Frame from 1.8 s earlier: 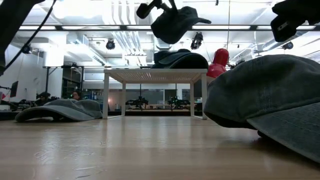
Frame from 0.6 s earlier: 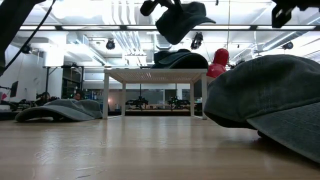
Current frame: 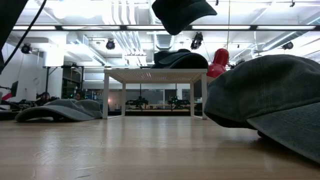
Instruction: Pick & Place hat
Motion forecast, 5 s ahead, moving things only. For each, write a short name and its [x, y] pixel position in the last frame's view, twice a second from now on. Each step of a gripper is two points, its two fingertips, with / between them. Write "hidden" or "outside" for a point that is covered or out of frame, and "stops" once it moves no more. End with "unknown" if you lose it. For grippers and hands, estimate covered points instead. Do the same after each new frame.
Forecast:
navy blue baseball cap: [181, 10] [185, 7] [190, 7] [192, 6] [191, 6] [189, 6] [189, 6] [190, 6] [183, 11] [174, 18] [172, 27]
robot's left gripper: outside outside outside outside outside outside outside outside outside outside [121, 6]/[124, 5]
robot's right gripper: outside outside outside outside outside outside outside outside outside outside [171, 10]/[171, 10]

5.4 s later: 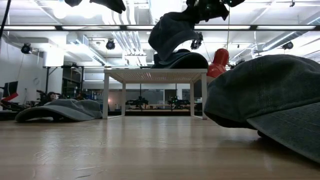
navy blue baseball cap: [173, 34] [171, 40] [173, 41] [177, 44] [178, 47] stops
robot's left gripper: [122, 9]/[125, 7] [122, 9]/[125, 7] [122, 9]/[125, 7] [122, 9]/[125, 7] [122, 9]/[125, 7] [122, 9]/[125, 7] [122, 9]/[125, 7] [122, 9]/[125, 7] [123, 10]/[126, 8] [123, 12]/[126, 9] [118, 26]/[118, 26]
robot's right gripper: [174, 17]/[174, 17] [174, 28]/[174, 28] [177, 26]/[177, 26] [182, 34]/[182, 34] [186, 39]/[187, 41] [189, 40]/[190, 42] [194, 44]/[195, 47] [197, 37]/[199, 42] [209, 22]/[210, 27] [228, 7]/[227, 12] [237, 1]/[237, 1]

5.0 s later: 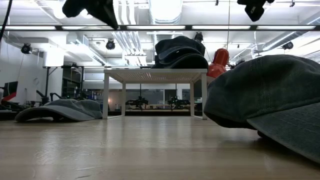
gray baseball cap: [62, 111] [62, 111] [62, 111] [62, 111] [62, 111] [61, 112] [60, 105] [64, 75] [68, 44] [90, 21] [125, 23]
robot's left gripper: [118, 26]/[118, 26] [86, 52]/[86, 52] [85, 60]/[87, 60] [62, 81]/[79, 83] [61, 97]/[78, 99] [58, 118]/[75, 118] [60, 121]/[62, 121] [58, 91]/[58, 91] [66, 46]/[66, 46] [94, 21]/[94, 21] [125, 22]/[126, 22]

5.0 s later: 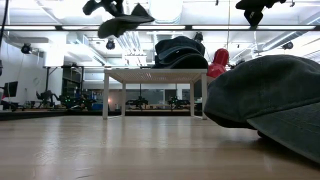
gray baseball cap: [125, 23] [137, 26] [134, 39] [132, 52] [131, 60] [132, 60] stops
robot's left gripper: [125, 22]/[126, 22] [137, 25]/[137, 25] [129, 38]/[130, 38] [127, 52]/[127, 52] [133, 59]/[134, 59] [134, 61]/[135, 60] [134, 61]/[137, 61] [130, 55]/[138, 54] [128, 47]/[136, 46] [105, 34]/[117, 32] [6, 16]/[30, 19]

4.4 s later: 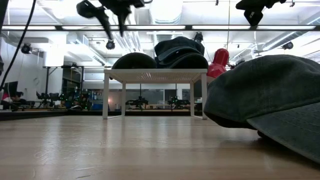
gray baseball cap: hidden hidden hidden hidden hidden hidden hidden hidden [1, 113] [14, 87] [40, 27]
robot's left gripper: [113, 39]/[123, 36] [46, 20]/[64, 20] outside outside outside outside outside outside outside outside [63, 7]/[63, 7]
robot's right gripper: [236, 6]/[236, 6] [236, 6]/[236, 6] [236, 6]/[236, 6] [245, 9]/[245, 9] [249, 23]/[249, 23] [254, 37]/[254, 37] stops

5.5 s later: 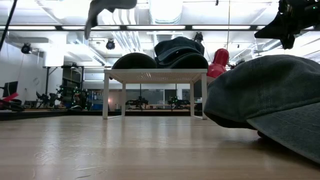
gray baseball cap: [109, 7] [126, 18] [131, 36] [132, 48] [132, 50] [132, 53] stops
robot's left gripper: outside [129, 11]/[129, 11] [134, 31]/[134, 31] [136, 45]/[136, 45] [139, 53]/[140, 52] [138, 53]/[142, 52] [137, 50]/[144, 48] [136, 39]/[143, 37] [138, 42]/[145, 40] [141, 54]/[148, 52] [143, 41]/[150, 38]

